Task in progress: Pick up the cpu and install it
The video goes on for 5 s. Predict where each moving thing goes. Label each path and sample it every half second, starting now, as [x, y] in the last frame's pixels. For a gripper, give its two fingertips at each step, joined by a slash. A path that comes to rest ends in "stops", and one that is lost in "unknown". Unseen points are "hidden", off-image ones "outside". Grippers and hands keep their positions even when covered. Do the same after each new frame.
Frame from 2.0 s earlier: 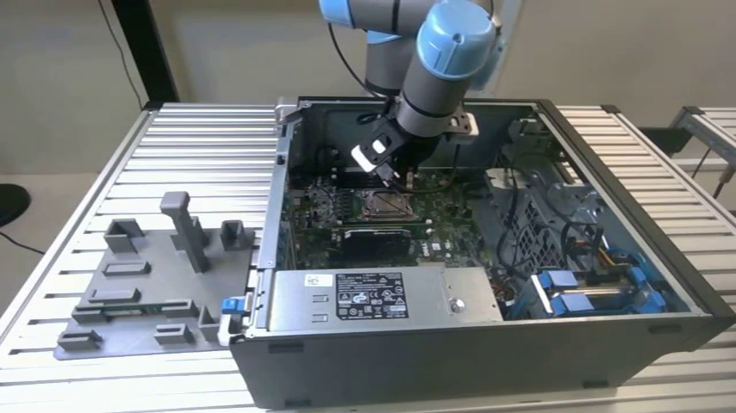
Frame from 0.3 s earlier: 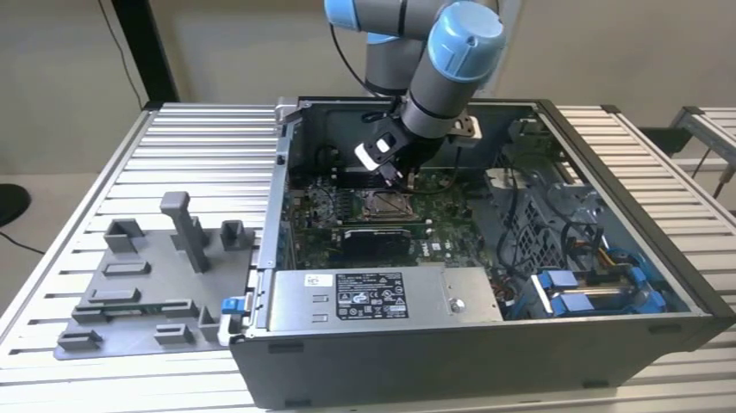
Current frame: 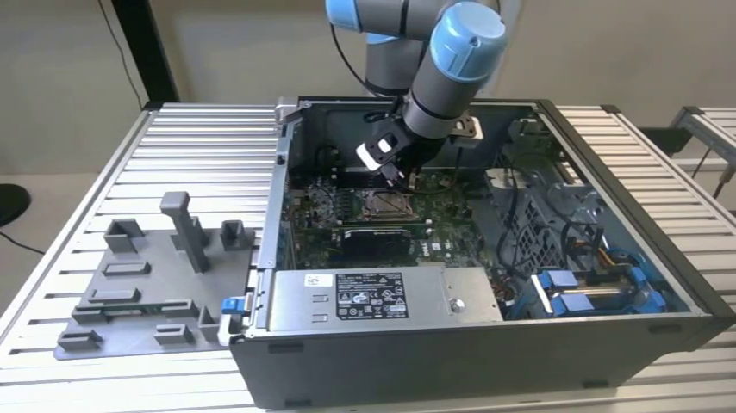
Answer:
gripper: [390, 188]/[390, 188] [391, 188]/[391, 188] [391, 188]/[391, 188] [391, 182]/[391, 182] [390, 178]/[390, 178] [385, 177]/[385, 177] [385, 177]/[385, 177] [385, 177]/[385, 177] [385, 177]/[385, 177] [385, 177]/[385, 177] [381, 170]/[381, 170]

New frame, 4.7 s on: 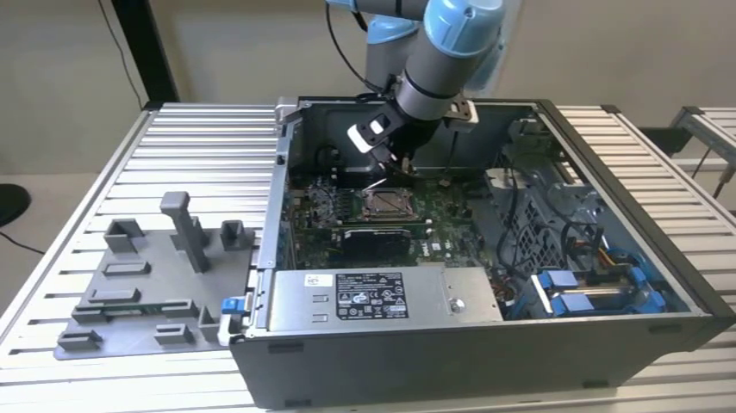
gripper: [383, 175]/[383, 175] [380, 167]/[380, 167] [372, 165]/[372, 165] [362, 166]/[362, 166] [360, 169]/[360, 169] [360, 173]/[360, 173] stops

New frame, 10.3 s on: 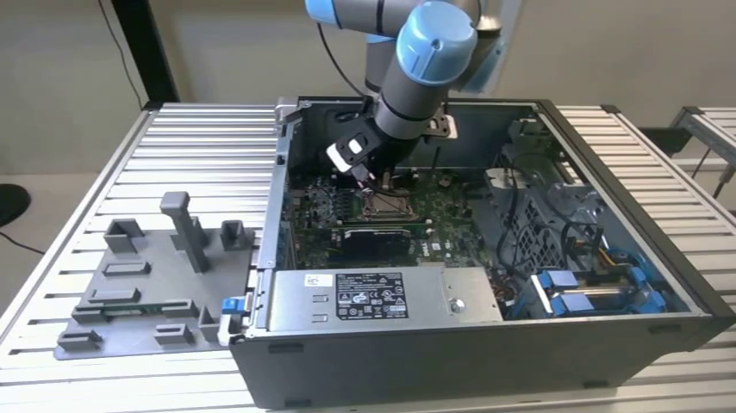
gripper: [367, 184]/[367, 184] [368, 184]/[368, 184] [370, 185]/[370, 185] [372, 185]/[372, 185] [373, 185]/[373, 185] [374, 185]/[374, 185] [376, 185]/[376, 185] [378, 186]/[378, 186] stops

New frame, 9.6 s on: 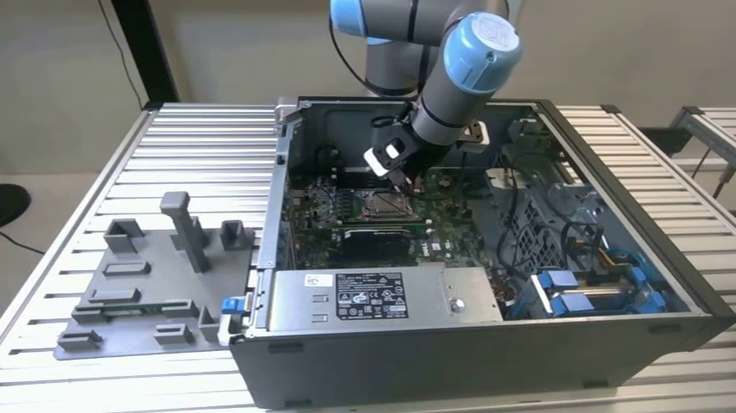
metal CPU socket lever: [388, 189] [388, 189] [387, 189] [386, 186] [385, 183] [384, 180] [379, 178] [374, 176] stops
gripper: [393, 188]/[393, 188] [395, 187]/[395, 187] [396, 187]/[396, 187] [397, 186]/[397, 186] [397, 183]/[397, 183] [395, 174]/[395, 174] [390, 163]/[390, 163] [385, 153]/[385, 153] [374, 151]/[374, 151] [362, 154]/[362, 154] [359, 161]/[359, 161]

